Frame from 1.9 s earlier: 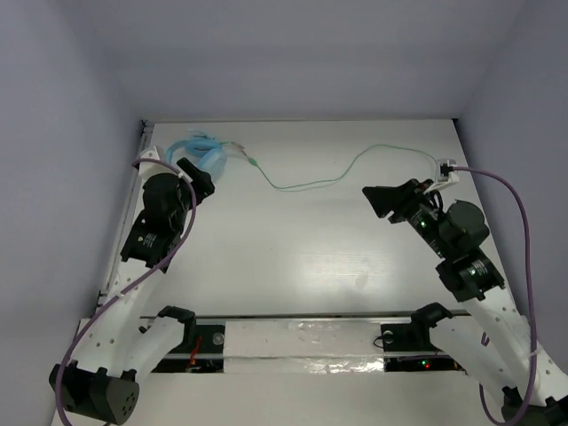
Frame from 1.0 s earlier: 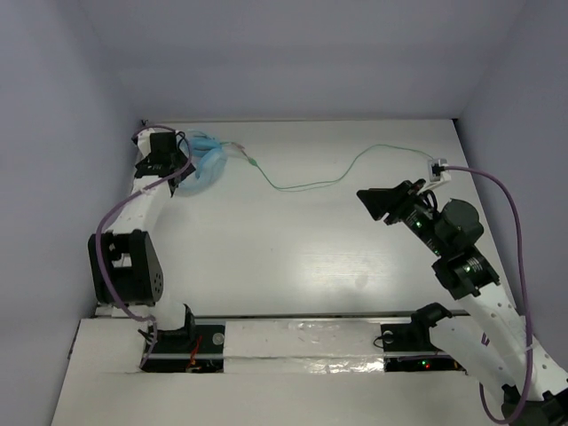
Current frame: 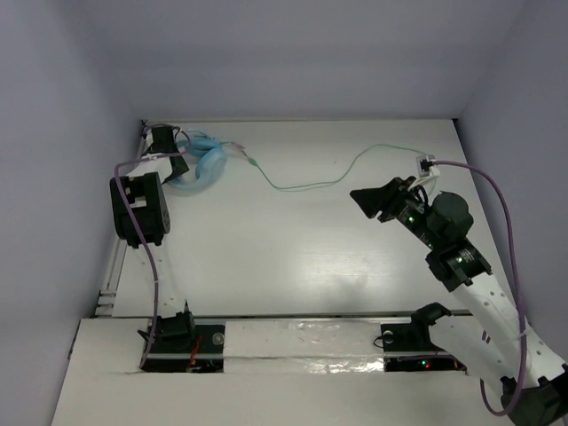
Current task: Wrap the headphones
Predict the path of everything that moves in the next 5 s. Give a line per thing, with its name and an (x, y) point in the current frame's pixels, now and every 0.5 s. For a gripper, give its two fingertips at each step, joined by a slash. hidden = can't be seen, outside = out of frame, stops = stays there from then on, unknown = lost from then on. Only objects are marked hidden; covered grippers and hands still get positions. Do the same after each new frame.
light blue headphones: (196, 162) (201, 158) (229, 137) (247, 131) (253, 134) (256, 126) (257, 119) (261, 120) (258, 115) (255, 107) (243, 126)
green headphone cable: (342, 172) (344, 172) (353, 174) (357, 173) (357, 175) (353, 183) (353, 182) (357, 178) (358, 172) (326, 175) (307, 194)
robot's left gripper: (168, 181)/(179, 175) (171, 169)/(173, 167) (201, 130)/(204, 129) (208, 130)/(211, 129) (214, 128)/(217, 128) (216, 121)/(219, 120) (217, 113)/(220, 112) (222, 111)/(225, 111) (218, 97)/(221, 97) (226, 114)/(228, 112) (211, 150)/(213, 148)
robot's right gripper: (351, 191)/(360, 190) (351, 189)/(351, 189) (341, 192)/(347, 190) (319, 205)/(334, 196) (308, 203)/(321, 195) (335, 188)/(337, 187) (304, 218)/(321, 207) (306, 205)/(319, 198) (304, 182)/(315, 176) (271, 220)/(272, 219) (273, 251)/(274, 251)

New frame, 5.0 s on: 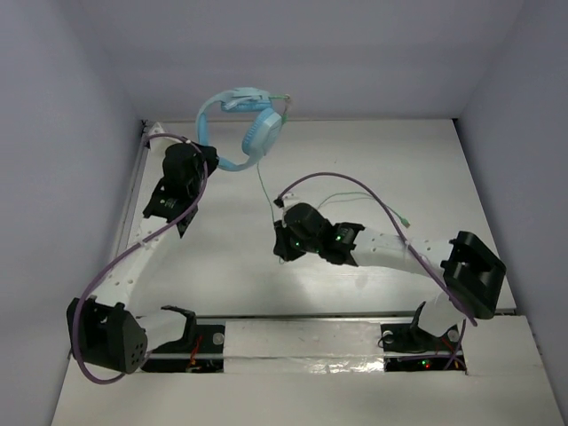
light blue headphones: (242, 128) (280, 167) (293, 190) (292, 204) (306, 213) (313, 207) (307, 202) (306, 199) (303, 191) (299, 178) (294, 169)
green headphone cable: (306, 195) (312, 217) (317, 212) (325, 213) (333, 217) (339, 217) (331, 214) (324, 208) (316, 201) (307, 193) (301, 186)
robot's left gripper: (211, 150)/(213, 148) (240, 177)/(243, 175) (251, 191)/(255, 190) (249, 201)/(253, 201) (266, 196)/(269, 196) (279, 196)/(282, 197) (273, 184)/(276, 185) (280, 182)/(282, 183) (277, 174)/(280, 175) (273, 157)/(275, 158) (268, 153)/(270, 154)
robot's right gripper: (273, 252)/(274, 251) (267, 239)/(267, 239) (295, 185)/(295, 185) (325, 175)/(325, 175) (344, 169)/(345, 169) (356, 168)/(357, 168) (346, 173)/(352, 172) (321, 176)/(338, 173) (313, 182)/(330, 177) (308, 196)/(321, 191) (306, 192)/(319, 188)

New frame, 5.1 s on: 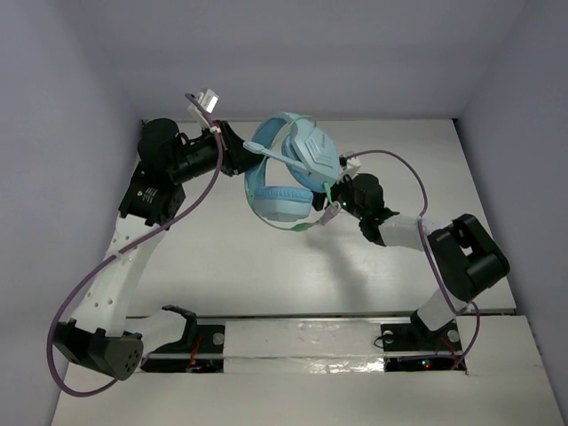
light blue headphones: (293, 167) (289, 156) (282, 128) (258, 118) (267, 154) (287, 196) (304, 222) (311, 226) (311, 231) (308, 212) (306, 197)
green headphone cable: (300, 185) (299, 180) (296, 172) (283, 180) (284, 196) (302, 218) (318, 233) (326, 233) (317, 238) (313, 218) (310, 204)
robot's left gripper: (267, 151)/(269, 152) (267, 144)/(269, 144) (254, 122)/(256, 122) (217, 128)/(220, 127) (230, 165)/(233, 163) (248, 197)/(251, 197) (265, 214)/(268, 214) (273, 212)/(277, 213) (277, 209)/(280, 210) (276, 190)/(279, 192) (268, 169)/(271, 171)
robot's right gripper: (305, 193)/(318, 190) (304, 193)/(316, 190) (305, 209)/(305, 209) (287, 252)/(287, 252) (287, 247)/(287, 247) (312, 215)/(312, 215) (333, 192)/(333, 192) (346, 178)/(346, 178) (336, 180)/(340, 178) (332, 178)/(341, 175) (336, 198)/(337, 198)

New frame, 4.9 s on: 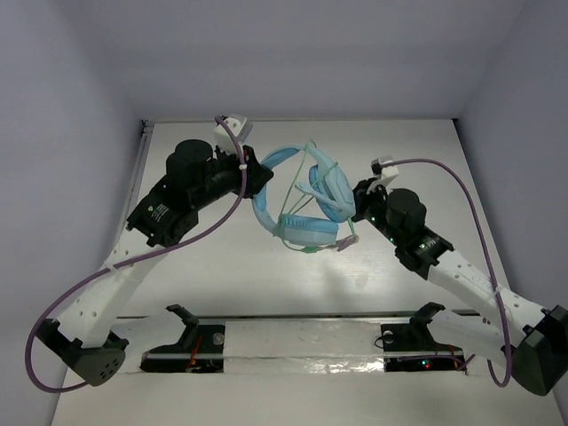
light blue headphones: (305, 196) (306, 198) (306, 199) (305, 191) (298, 174) (292, 172) (301, 183) (314, 187) stops
green headphone cable: (310, 204) (310, 206) (309, 208) (307, 200) (301, 184) (296, 184) (304, 191) (316, 193) (319, 196) stops
robot's left gripper: (269, 170)/(272, 172) (271, 174)/(274, 176) (273, 177)/(276, 178) (270, 172)/(273, 174) (256, 157)/(260, 157) (248, 169)/(251, 169) (263, 186)/(266, 185) (279, 191)/(282, 190) (282, 193)/(285, 192) (269, 187)/(298, 182) (253, 190)/(285, 185)
robot's right gripper: (336, 192)/(336, 192) (324, 200)/(336, 195) (310, 199)/(319, 194) (307, 193)/(307, 193) (299, 220)/(299, 220) (299, 231)/(299, 231) (302, 232)/(302, 232) (314, 226)/(314, 226) (332, 215)/(346, 220) (358, 212)/(358, 212) (366, 203)/(388, 209)

